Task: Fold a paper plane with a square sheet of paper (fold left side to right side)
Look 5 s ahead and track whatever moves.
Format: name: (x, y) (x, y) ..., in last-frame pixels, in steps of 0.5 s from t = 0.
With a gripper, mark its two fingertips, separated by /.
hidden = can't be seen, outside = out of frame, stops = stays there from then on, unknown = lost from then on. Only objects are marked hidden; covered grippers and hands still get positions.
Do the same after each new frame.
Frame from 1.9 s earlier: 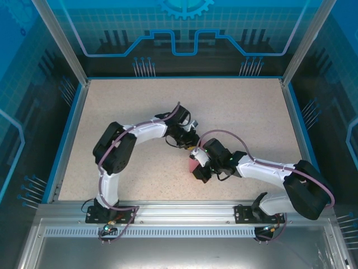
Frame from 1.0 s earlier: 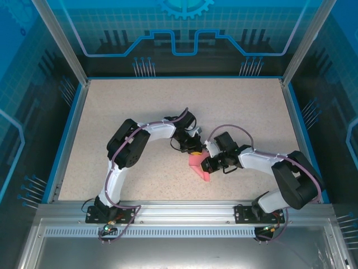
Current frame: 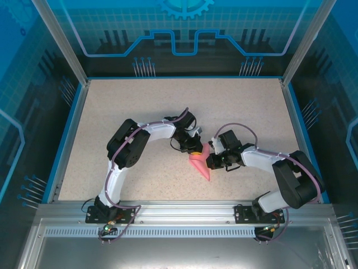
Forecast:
robot's left gripper: (200, 155)/(201, 154) (200, 155)/(201, 154) (200, 155)/(201, 154) (200, 155)/(202, 154) (198, 152)/(202, 152) (198, 152)/(199, 152) (201, 164)/(202, 164) (198, 168)/(199, 168) stops
robot's right gripper: (207, 164)/(207, 164) (207, 163)/(207, 163) (208, 164)/(208, 164) (208, 164)/(208, 164) (208, 164)/(208, 164) (208, 164)/(208, 164) (208, 164)/(208, 164) (208, 164)/(208, 164) (206, 162)/(212, 162) (203, 175)/(206, 175) (204, 178)/(207, 178)

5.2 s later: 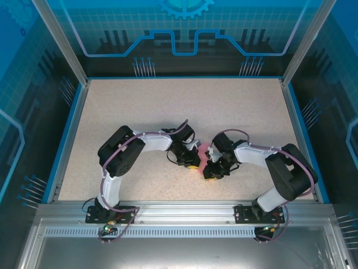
robot's left gripper: (197, 168)/(198, 168) (197, 168)/(198, 168) (197, 168)/(198, 168) (198, 165)/(199, 165) (201, 171)/(202, 171) (201, 174)/(202, 174) (198, 171)/(199, 171) (183, 158)/(183, 158) (187, 160)/(188, 160) (199, 168)/(200, 168) (198, 169)/(199, 169)
robot's right gripper: (205, 179)/(207, 179) (211, 183)/(211, 183) (207, 177)/(207, 177) (207, 177)/(207, 177) (207, 177)/(207, 177) (207, 177)/(207, 177) (208, 178)/(208, 178) (208, 178)/(208, 178) (208, 178)/(208, 178) (208, 177)/(208, 177) (206, 174)/(206, 174)

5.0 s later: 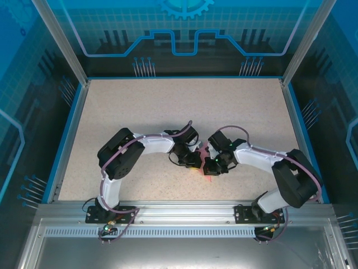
robot's left gripper: (198, 169)/(199, 169) (198, 169)/(199, 169) (199, 170)/(200, 170) (193, 151)/(198, 151) (185, 162)/(193, 159) (191, 164)/(197, 162) (195, 162)/(198, 160) (196, 158)/(200, 157) (196, 158)/(200, 157) (198, 155)/(202, 154) (196, 155)/(202, 153)
robot's right gripper: (205, 174)/(205, 174) (205, 176)/(205, 176) (215, 186)/(215, 186) (208, 166)/(216, 166) (206, 163)/(207, 163) (209, 162)/(209, 162) (211, 158)/(218, 156) (204, 173)/(212, 169) (202, 174)/(209, 169) (203, 174)/(209, 169) (206, 172)/(207, 171)

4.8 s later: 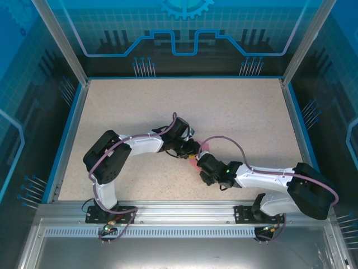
robot's left gripper: (197, 156)/(201, 154) (194, 151)/(202, 148) (182, 158)/(189, 155) (192, 162)/(199, 160) (195, 163)/(203, 160) stops

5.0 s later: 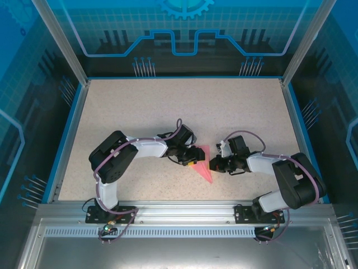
robot's left gripper: (196, 163)/(203, 161) (196, 163)/(203, 161) (195, 163)/(203, 161) (195, 159)/(201, 158) (203, 161)/(207, 160) (202, 163)/(205, 162) stops
robot's right gripper: (208, 167)/(208, 167) (209, 167)/(209, 167) (209, 167)/(209, 167) (208, 167)/(208, 167) (208, 167)/(208, 167) (208, 167)/(209, 167) (207, 166)/(210, 166) (205, 175)/(207, 176) (207, 177)/(209, 177) (208, 179)/(209, 180) (212, 184)/(213, 184)

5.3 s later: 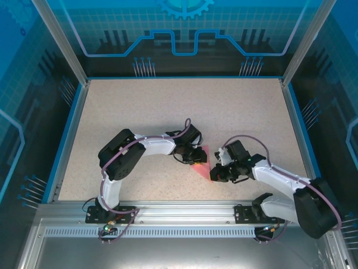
robot's left gripper: (201, 163)/(205, 163) (201, 163)/(205, 163) (198, 159)/(202, 158) (194, 149)/(198, 148) (187, 143)/(191, 142) (205, 161)/(208, 162) (206, 166)/(210, 166) (206, 167)/(208, 167) (205, 166)/(207, 166) (205, 166)/(208, 166) (198, 154)/(205, 153)
robot's right gripper: (210, 178)/(210, 178) (209, 175)/(209, 175) (209, 175)/(209, 175) (210, 173)/(210, 173) (211, 174)/(211, 174) (211, 175)/(211, 175) (211, 175)/(211, 175) (211, 175)/(211, 175) (211, 177)/(211, 177) (213, 183)/(213, 183) (213, 175)/(220, 175)

